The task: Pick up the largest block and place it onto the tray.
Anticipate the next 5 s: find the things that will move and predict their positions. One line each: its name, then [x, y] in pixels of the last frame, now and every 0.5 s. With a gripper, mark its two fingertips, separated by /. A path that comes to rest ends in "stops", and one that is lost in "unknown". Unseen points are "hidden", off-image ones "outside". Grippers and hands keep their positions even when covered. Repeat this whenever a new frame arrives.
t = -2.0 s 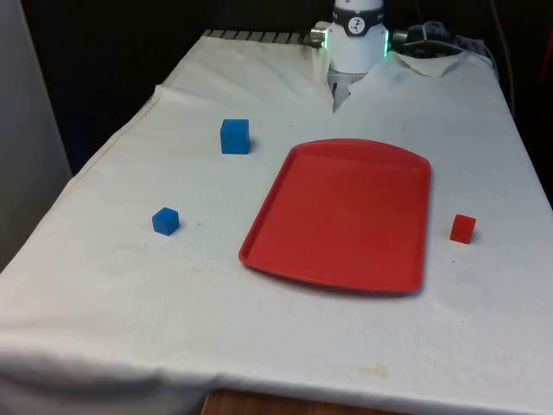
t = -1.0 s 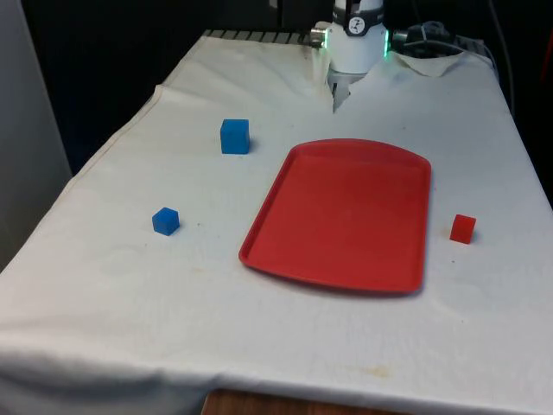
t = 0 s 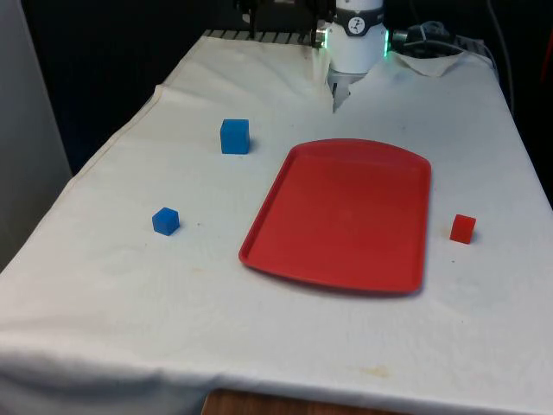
black two-finger gripper: [251, 39]/[313, 45] [239, 46]/[297, 51] [229, 57]/[284, 62] [227, 75]/[280, 81] [222, 94]/[273, 100] [217, 105]/[268, 111] [209, 111]/[258, 117] [208, 119]/[257, 125] [203, 128]/[252, 135] [210, 135]/[244, 140] [213, 133]/[243, 137]

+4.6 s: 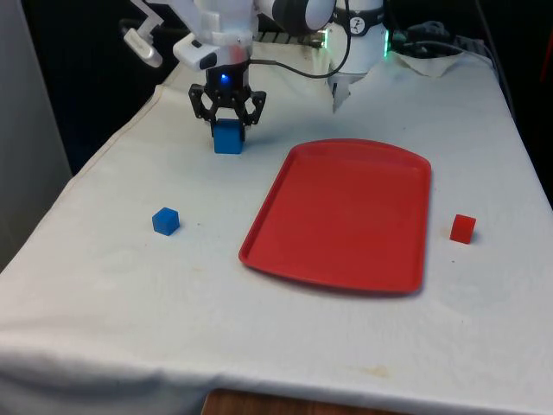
large blue cube: [228, 137] [228, 132] [228, 128] [233, 124] [246, 123] [261, 121] [276, 120] [306, 129] [321, 162] [346, 178] [351, 191]
black two-finger gripper: [213, 137]/[243, 141] [213, 133]/[243, 137] [213, 129]/[244, 132] [218, 126]/[249, 129] [230, 124]/[263, 127] [244, 123]/[279, 126] [257, 122]/[295, 124] [287, 131]/[325, 133] [302, 163]/[340, 166] [326, 180]/[365, 182] [333, 192]/[370, 195]

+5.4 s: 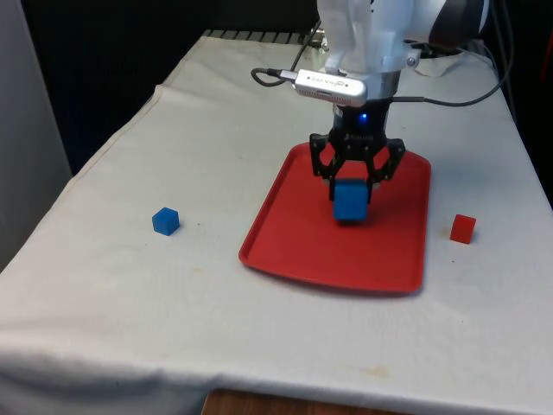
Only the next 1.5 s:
black two-finger gripper: [332, 201]/[369, 204] [329, 194]/[375, 198] [326, 188]/[381, 192] [323, 183]/[385, 187]

